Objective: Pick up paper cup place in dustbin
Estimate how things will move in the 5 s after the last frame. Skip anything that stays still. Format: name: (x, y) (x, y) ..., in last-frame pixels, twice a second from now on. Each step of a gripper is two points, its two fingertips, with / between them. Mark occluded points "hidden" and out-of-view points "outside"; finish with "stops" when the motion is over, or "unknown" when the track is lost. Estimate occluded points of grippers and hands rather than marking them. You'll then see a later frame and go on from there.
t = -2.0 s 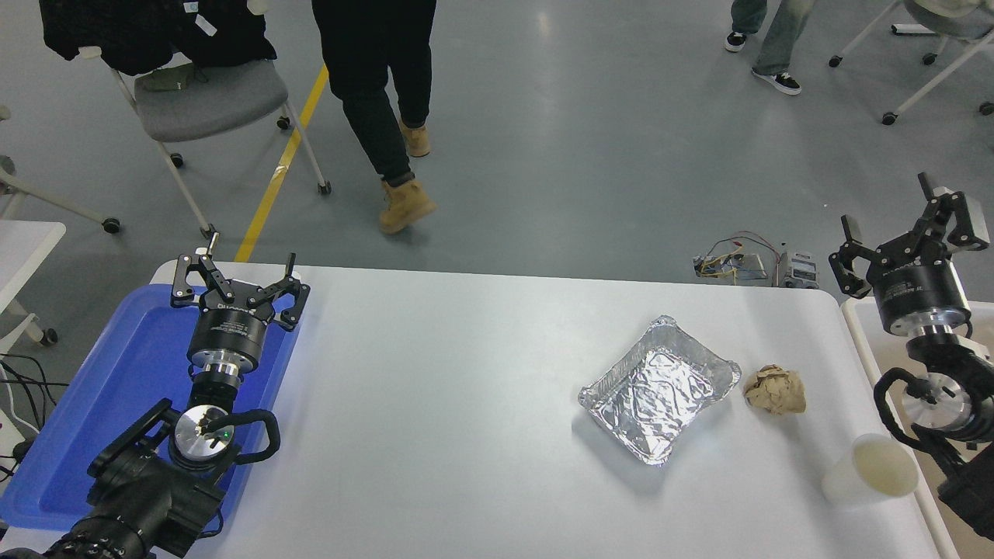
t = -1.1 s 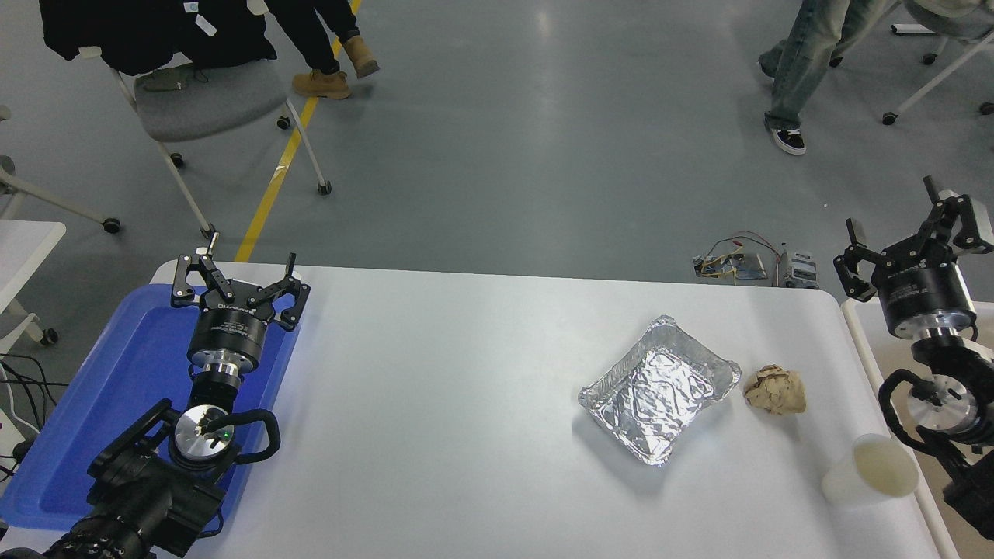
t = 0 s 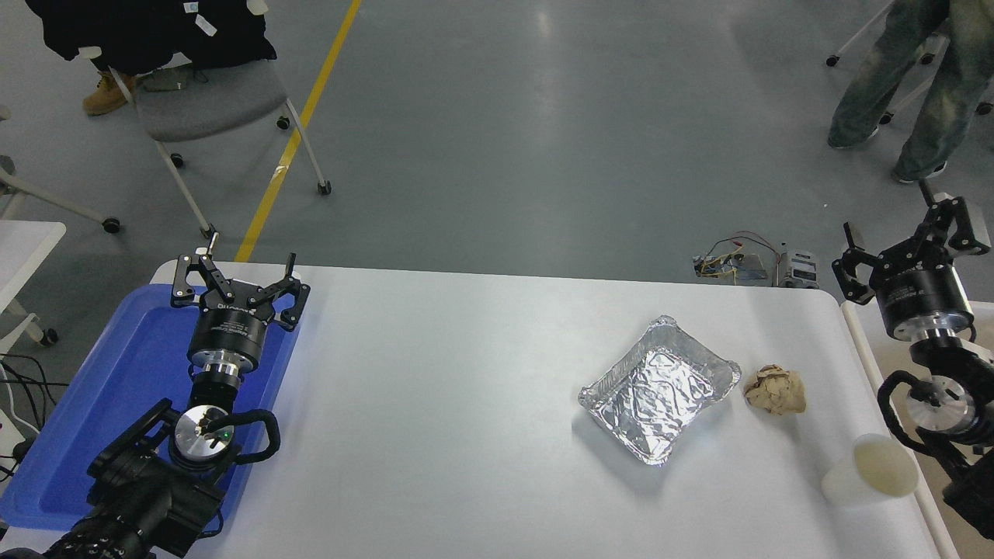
robot's right gripper: (914, 180)/(844, 220) (952, 105)/(894, 163) (877, 140)/(896, 198) (897, 180)/(961, 220) (867, 248)/(951, 271) (832, 311)/(916, 327) (813, 342)/(891, 348) (876, 397)/(954, 403) (899, 433)/(977, 444) (898, 461)/(974, 472) (883, 477)/(953, 486)

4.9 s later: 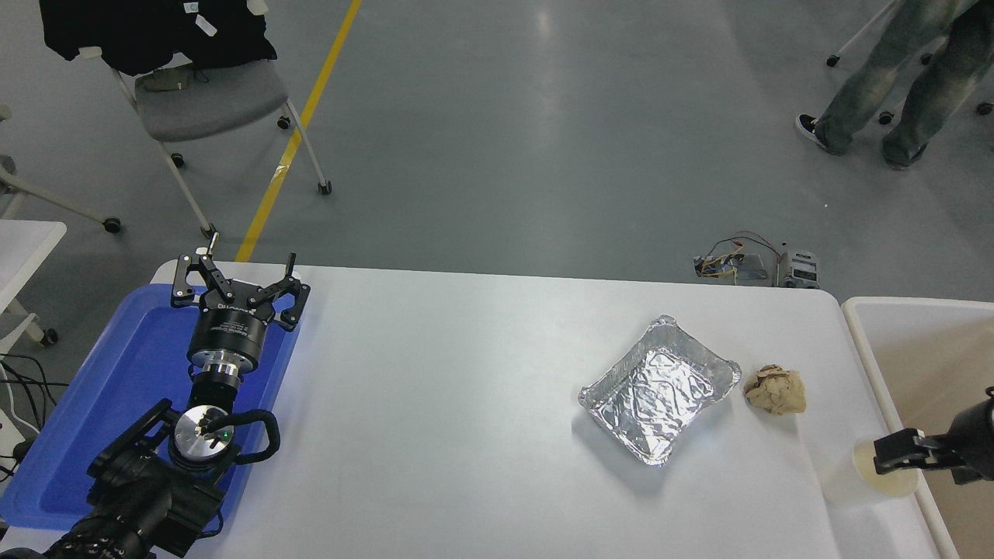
white paper cup: (870, 471) (870, 471) (872, 466) (884, 444) (922, 369) (963, 279) (984, 259) hidden hidden (976, 374) (966, 398)
robot's right gripper: (887, 473)/(960, 483) (880, 485)/(917, 488) (901, 491)/(901, 491) (907, 465)/(907, 465) (951, 385)/(951, 385) outside outside outside outside outside outside

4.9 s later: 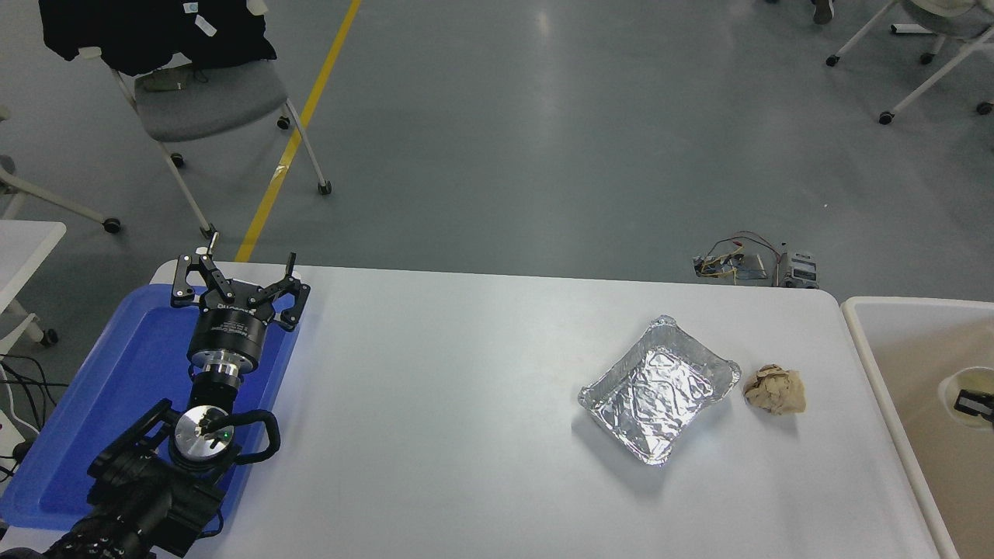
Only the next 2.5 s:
robot's right gripper: outside (962, 403)/outside (950, 380)/outside (865, 283)/(928, 308) (813, 198)/(872, 223) (783, 171)/(846, 196)

